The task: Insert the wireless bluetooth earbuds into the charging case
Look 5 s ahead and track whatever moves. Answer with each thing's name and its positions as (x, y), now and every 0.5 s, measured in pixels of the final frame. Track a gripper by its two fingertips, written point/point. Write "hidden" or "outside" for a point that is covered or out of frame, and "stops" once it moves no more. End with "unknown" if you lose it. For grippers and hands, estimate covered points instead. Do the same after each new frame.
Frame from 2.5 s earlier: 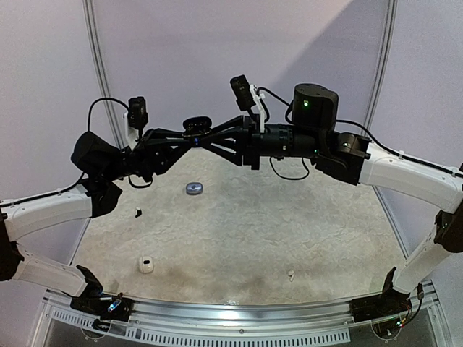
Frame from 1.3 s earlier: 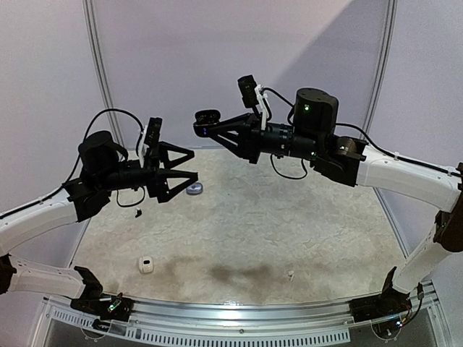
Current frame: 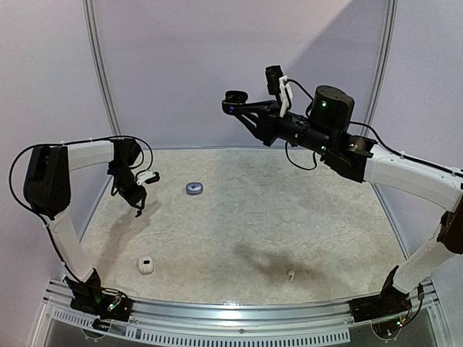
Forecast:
black charging case: (234, 103) (234, 104) (234, 104) (234, 107) (236, 113) (248, 117) (261, 122) (268, 124) (263, 126) (257, 128) (257, 129)
black earbud: (138, 213) (138, 213) (138, 213) (139, 214) (143, 215) (161, 223) (194, 237) (213, 242) stops
white earbud: (137, 210) hidden hidden hidden hidden hidden hidden hidden (216, 242) stops
robot's left gripper: (136, 203)/(142, 208) (136, 210)/(141, 214) (137, 209)/(144, 214) (133, 210)/(144, 216) (136, 211)/(143, 215) (156, 220)/(160, 223) (196, 237)/(199, 241) (216, 238)/(221, 245) (206, 224)/(207, 239) (207, 228)/(198, 243) (210, 237)/(204, 247)
robot's right gripper: (236, 111)/(240, 108) (236, 112)/(240, 110) (235, 112)/(240, 109) (234, 114)/(239, 111) (235, 123)/(239, 120) (248, 125)/(252, 122) (260, 130)/(264, 127) (269, 132)/(273, 129) (262, 138)/(266, 135) (258, 137)/(262, 133) (258, 138)/(262, 135)

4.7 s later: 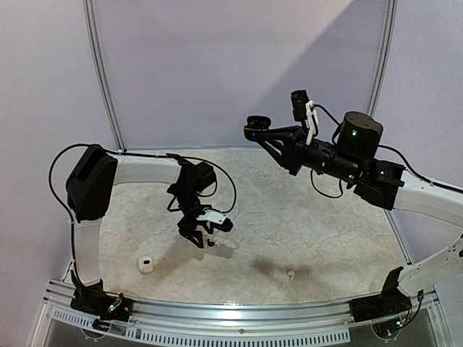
black charging case: (257, 129) (258, 129) (260, 128) (262, 128) (264, 129) (265, 129) (245, 132) (208, 136) (171, 141) stops
robot's left gripper: (211, 234)/(202, 247) (206, 240)/(200, 249) (208, 237)/(202, 247) (211, 237)/(203, 249) (206, 246)/(199, 256) (205, 255)/(199, 266) (177, 219)/(169, 237) (170, 161)/(170, 181) (166, 138)/(163, 152) (168, 144)/(164, 158) (167, 148)/(165, 154)
robot's right gripper: (258, 138)/(262, 134) (258, 138)/(262, 135) (261, 137)/(265, 134) (262, 137)/(267, 134) (265, 139)/(270, 135) (266, 138)/(270, 135) (259, 132)/(264, 129) (204, 138)/(206, 133) (175, 152)/(176, 146) stops

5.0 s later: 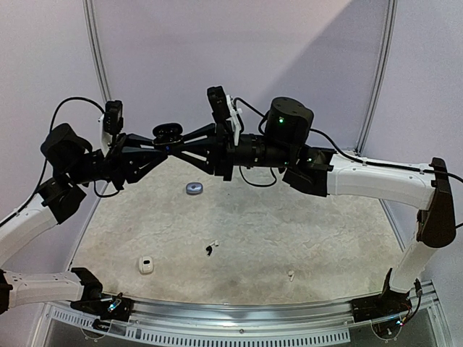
black charging case: (168, 139) (161, 139) (144, 141) (142, 163) (139, 186) (137, 187) (137, 187) (136, 187) (135, 186) (128, 167) (137, 155)
robot's left gripper: (167, 148)/(165, 154) (161, 144)/(161, 150) (138, 148)/(142, 151) (132, 183)/(136, 187) (138, 196)/(142, 200) (136, 195)/(140, 199) (136, 194)/(140, 199) (135, 194)/(139, 199) (135, 195)/(139, 200) (127, 174)/(131, 181) (137, 160)/(139, 168)
robot's right gripper: (174, 150)/(176, 143) (174, 153)/(182, 137) (201, 162)/(219, 161) (199, 242)/(215, 239) (205, 246)/(216, 245) (206, 248)/(214, 247) (209, 247)/(214, 246) (210, 244)/(215, 242) (185, 171)/(190, 168) (144, 132)/(149, 126) (136, 140)/(139, 131)

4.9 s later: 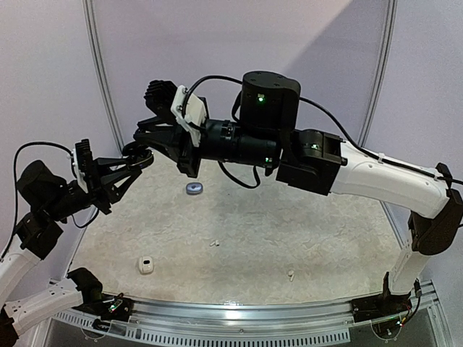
black charging case: (138, 156) (135, 153) (135, 152) (135, 152) (135, 151) (134, 148) (134, 148) (134, 148) (134, 146) (136, 145) (140, 153)
robot's left gripper: (137, 160)/(140, 168) (135, 159)/(137, 167) (135, 157)/(137, 166) (136, 157)/(138, 166) (136, 155)/(137, 163) (135, 154)/(137, 162) stops
robot's right gripper: (135, 137)/(138, 128) (133, 145)/(135, 136) (132, 146)/(135, 137) (135, 145)/(138, 136) (135, 143)/(138, 135) (135, 142)/(138, 133) (135, 143)/(139, 132) (134, 143)/(138, 133) (135, 142)/(140, 130) (133, 148)/(142, 126) (133, 148)/(152, 106)

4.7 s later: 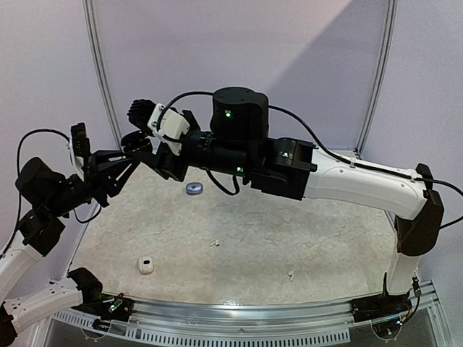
black charging case: (137, 145) (142, 158) (148, 171) (153, 176) (158, 179) (156, 201) (163, 198) stops
robot's left gripper: (137, 152)/(139, 158) (139, 156)/(141, 163) (145, 173)/(147, 182) (147, 175)/(149, 183) (154, 184)/(158, 186) (153, 205)/(157, 203) (160, 199)/(163, 196) (140, 201)/(156, 189) (140, 243)/(147, 263) (143, 253)/(136, 278) (150, 257)/(147, 271)
robot's right gripper: (131, 152)/(144, 123) (138, 131)/(160, 91) (140, 130)/(165, 107) (141, 161)/(164, 132) (245, 133)/(274, 127) (259, 173)/(288, 166) (245, 173)/(274, 164) (242, 174)/(272, 165) (242, 182)/(271, 171) (245, 186)/(275, 176) (245, 187)/(276, 177)

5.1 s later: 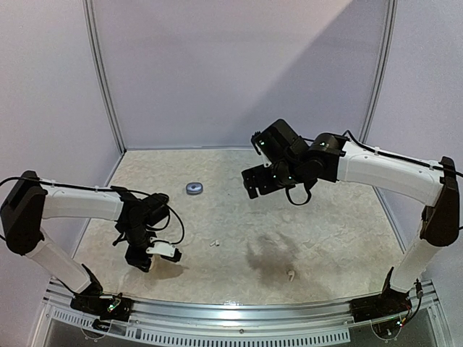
white charging case: (148, 263) (169, 267) hidden hidden (174, 271) (174, 271) (176, 269) (177, 259) hidden (150, 163) (149, 162)
robot's left gripper: (151, 257)/(147, 271) (178, 263)/(166, 275) (192, 269)/(164, 272) (182, 253)/(152, 269) (132, 216)/(138, 248) (117, 191)/(138, 202) (117, 195)/(138, 202) (117, 195)/(136, 198) (133, 173)/(139, 181) (147, 167)/(147, 170) (150, 166)/(149, 167)
robot's right gripper: (245, 185)/(276, 175) (249, 186)/(280, 175) (257, 189)/(288, 181) (231, 188)/(258, 174) (179, 255)/(187, 226) (176, 282)/(180, 255) (175, 276)/(177, 264) (175, 266)/(177, 252) (158, 176)/(165, 156) (151, 178)/(156, 158) (151, 184)/(159, 147)

